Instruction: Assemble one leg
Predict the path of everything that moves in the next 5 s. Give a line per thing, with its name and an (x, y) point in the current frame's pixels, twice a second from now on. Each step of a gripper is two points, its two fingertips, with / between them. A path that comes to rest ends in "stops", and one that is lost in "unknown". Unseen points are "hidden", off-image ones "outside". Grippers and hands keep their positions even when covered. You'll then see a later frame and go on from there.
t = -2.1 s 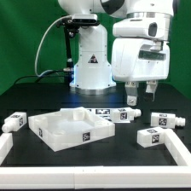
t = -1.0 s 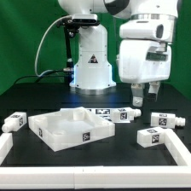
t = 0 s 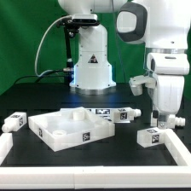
white table leg: (154, 137) (154, 137) (153, 137) (151, 129) (143, 117) (140, 112) (142, 118) (141, 123) stops
gripper: (162, 127)/(157, 118) (157, 132)/(153, 123) (153, 143)/(150, 132) (151, 137)/(150, 132) (136, 114)/(134, 111) (136, 116)/(135, 112) (144, 122)/(144, 118) (139, 127)/(140, 123) (139, 129)/(140, 121) (132, 106)/(133, 98) (111, 96)/(113, 89)

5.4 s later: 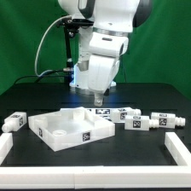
gripper: (102, 103)/(106, 95) (73, 103)/(81, 93) (71, 103)/(80, 94) (68, 105)/(82, 97) (69, 105)/(82, 97) (39, 105)/(58, 96) (35, 109)/(57, 102) (22, 116)/(44, 110) (21, 117)/(44, 111) (19, 122)/(45, 116) (20, 126)/(46, 121)

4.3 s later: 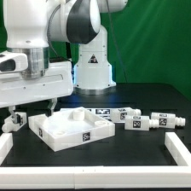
white square tabletop: (72, 128) (72, 128) (72, 128) (72, 128) (75, 126) (99, 124) (111, 126) (119, 138) (127, 149) (131, 151) (134, 154)
gripper: (19, 122)/(45, 116) (19, 122)/(45, 116) (30, 135)/(54, 129) (33, 137)/(52, 132) (41, 132)/(43, 132) (54, 123)/(56, 123) (71, 127)/(74, 126) (76, 133)/(78, 133) (87, 149)/(89, 149) (89, 153)/(91, 153) (93, 156)/(96, 155)

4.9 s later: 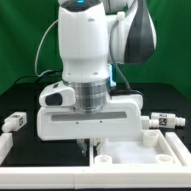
white square tabletop: (133, 154) (135, 154) (137, 154) stops
gripper: (90, 156)/(92, 156) (88, 156)/(103, 155) (86, 122)/(117, 119) (91, 113)/(122, 110) (105, 104)/(132, 109) (105, 104)/(131, 111) (113, 102)/(134, 114) (111, 100)/(134, 109) (108, 102)/(131, 108) (110, 100)/(131, 110) (119, 99)/(132, 113)

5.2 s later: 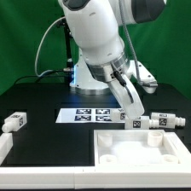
gripper: (120, 98)/(131, 114) (132, 99)/(133, 117) (133, 100)/(135, 117) (132, 101)/(133, 113) (132, 101)/(133, 113) (121, 105)/(120, 110) (124, 102)/(126, 110) (124, 104)/(127, 113) (119, 108)/(122, 116) (115, 109)/(118, 118) (121, 110)/(125, 122)

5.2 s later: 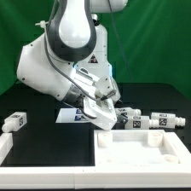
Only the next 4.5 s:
white table leg: (141, 123) (141, 123) (141, 123) (141, 123) (141, 123) (141, 123) (141, 123) (137, 116) (133, 106) (130, 102)
white table leg: (167, 121) (167, 121) (167, 121) (167, 121) (167, 121) (167, 121) (167, 120) (171, 116) (179, 114) (179, 114)
gripper: (121, 107)/(125, 120) (121, 107)/(125, 120) (128, 104)/(131, 119) (123, 108)/(120, 122) (128, 109)/(127, 123) (130, 112)/(130, 127) (132, 113)/(131, 125) (132, 114)/(132, 121) (122, 98)/(123, 104) (121, 95)/(122, 100)

